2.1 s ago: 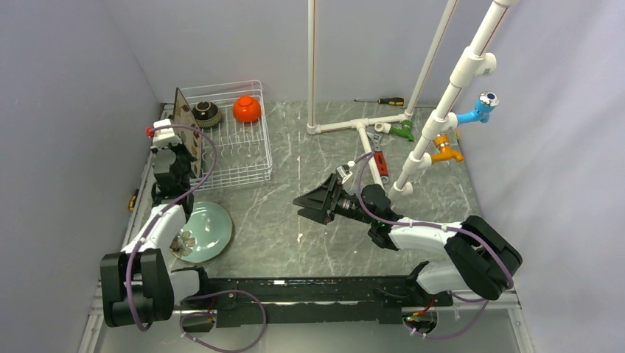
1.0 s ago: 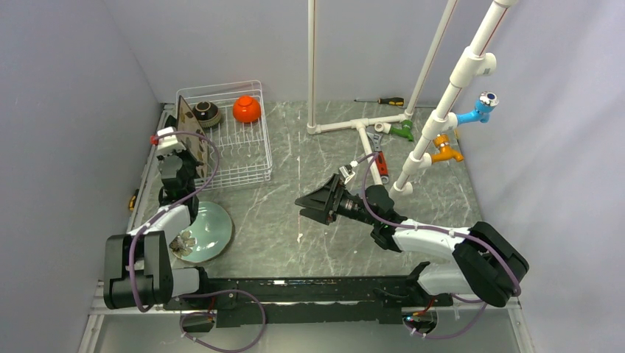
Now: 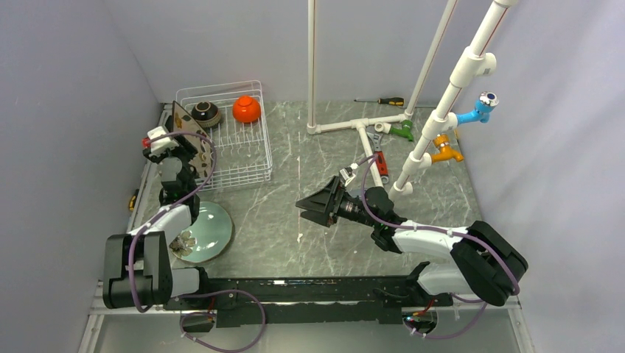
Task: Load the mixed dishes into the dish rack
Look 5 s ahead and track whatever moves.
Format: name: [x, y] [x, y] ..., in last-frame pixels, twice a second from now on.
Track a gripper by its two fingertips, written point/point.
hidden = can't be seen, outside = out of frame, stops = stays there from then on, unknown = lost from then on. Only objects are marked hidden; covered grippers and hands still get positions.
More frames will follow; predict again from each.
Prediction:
grey-blue mug: hidden hidden hidden hidden hidden hidden hidden [307, 188] [299, 192] [333, 185] [341, 183]
robot's left gripper: [162, 142]/[180, 133] [143, 138]/[169, 120] [144, 133]/[173, 115] [160, 128]/[191, 113] [170, 121]/[201, 109] [181, 119]/[212, 111] [195, 116]/[225, 111] [231, 106]/[257, 115] [266, 114]/[284, 139] [316, 143]/[326, 168] [333, 155]/[339, 174]
robot's right gripper: [297, 203]/[301, 213] [294, 208]/[302, 217] [319, 201]/[348, 202] [353, 193]/[382, 192] [343, 192]/[370, 193] [336, 187]/[337, 187] [320, 193]/[321, 193] [303, 181]/[305, 181] [298, 193]/[298, 192] [344, 183]/[344, 183] [350, 182]/[350, 182]

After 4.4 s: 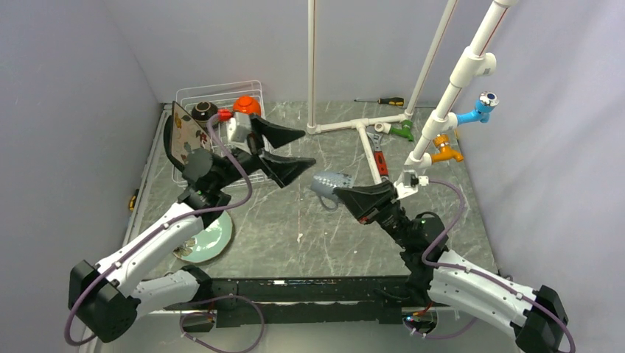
grey-blue mug: [331, 185] [339, 183] [347, 181] [347, 180] [344, 180] [342, 181] [324, 163] hidden hidden hidden hidden
robot's left gripper: [303, 132]/[314, 158] [328, 151]/[337, 171] [346, 171]/[347, 192] [347, 171]/[346, 194] [345, 173]/[345, 190] [343, 173]/[341, 191] [323, 154]/[326, 168] [264, 124]/[283, 126] [230, 131]/[251, 131] [216, 126]/[234, 125] [217, 110]/[234, 110]
robot's right gripper: [335, 187]/[336, 186] [351, 182]/[351, 181] [354, 183]/[353, 182] [350, 185]/[350, 184] [348, 185]/[348, 184] [344, 192]/[343, 174] [339, 181]/[345, 173] [341, 172]/[356, 176] [300, 194]/[321, 190] [320, 192]/[342, 184] [326, 193]/[350, 186]

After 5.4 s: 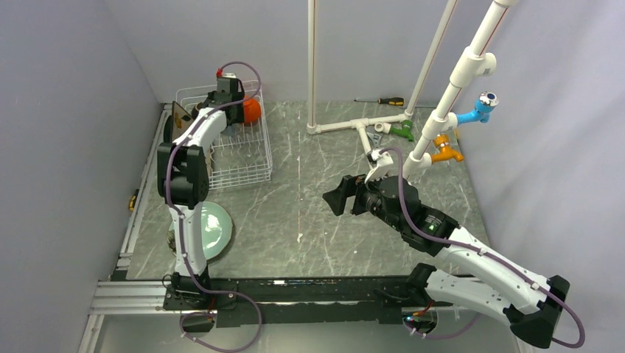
round mint-green flower plate: [200, 232] [200, 232] [200, 232] [200, 232] [200, 232] [200, 232] [200, 232] [200, 232] [205, 232] [225, 231] [244, 229]
robot's left gripper: [218, 119]/[234, 119] [215, 125]/[231, 123] [216, 124]/[232, 122] [211, 122]/[235, 118] [199, 92]/[228, 84] [218, 124]/[250, 129] [233, 129]/[263, 136] [236, 130]/[264, 138] stops
robot's right gripper: [325, 194]/[349, 188] [323, 195]/[347, 189] [321, 195]/[345, 189] [316, 198]/[340, 193] [301, 204]/[325, 200] [262, 226]/[282, 226] [237, 223]/[250, 228] [221, 222]/[230, 227] [224, 228]/[225, 228] [251, 230]/[251, 230] [269, 232]/[269, 233]

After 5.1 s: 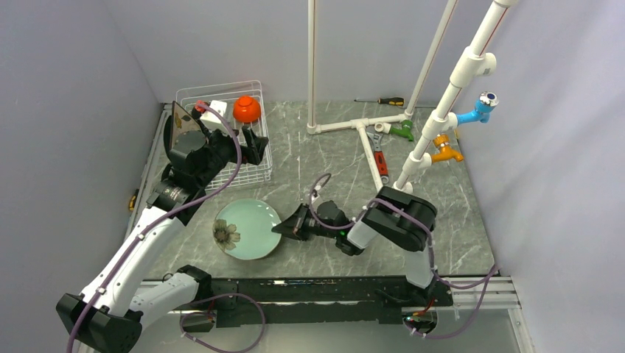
round mint-green flower plate: [247, 229] [283, 198] [324, 182] [336, 179] [343, 178] [343, 178] [342, 178] [327, 171] [306, 161] [279, 149] [234, 136]
robot's left gripper: [239, 131]/[267, 138] [247, 132]/[273, 139] [288, 149]/[304, 154] [307, 165]/[316, 166] [321, 166]/[325, 166] [324, 175]/[330, 174] [331, 188]/[333, 188] [325, 181]/[328, 181] [312, 180]/[313, 180] [261, 154]/[265, 154] [201, 143]/[205, 143]
robot's right gripper: [273, 229]/[273, 230] [308, 206]/[308, 207] [348, 194]/[348, 194] [358, 193]/[359, 193] [366, 194]/[366, 194] [366, 194]/[367, 194] [365, 193]/[365, 193] [363, 191]/[363, 191] [354, 190]/[358, 193] [350, 185]/[358, 193] [348, 186]/[357, 195]

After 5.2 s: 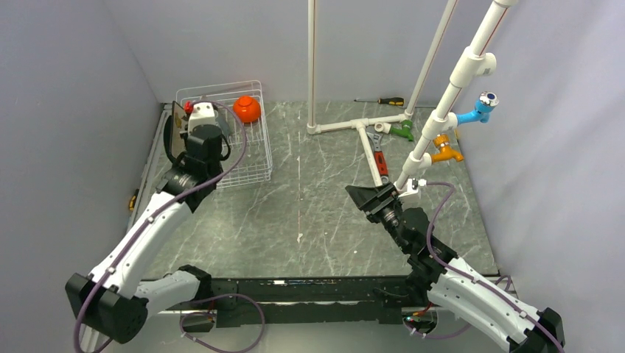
round mint-green flower plate: [217, 131] [218, 134] [220, 138] [223, 141] stops
robot's left gripper: [197, 141]/[201, 140] [208, 141]/[212, 141] [211, 142]/[215, 142] [213, 142]/[216, 142] [217, 146]/[221, 146] [214, 143]/[224, 142] [206, 141]/[227, 138] [189, 134]/[220, 128] [179, 124]/[213, 126] [145, 141]/[185, 161] [105, 166]/[153, 188]
robot's right gripper: [348, 186]/[356, 195] [351, 185]/[358, 193] [352, 186]/[359, 194] [352, 187]/[360, 195] [352, 187]/[360, 196] [354, 188]/[361, 196] [354, 190]/[363, 198] [365, 183]/[382, 190] [393, 176]/[417, 175] [425, 176]/[452, 170] [440, 177]/[466, 170]

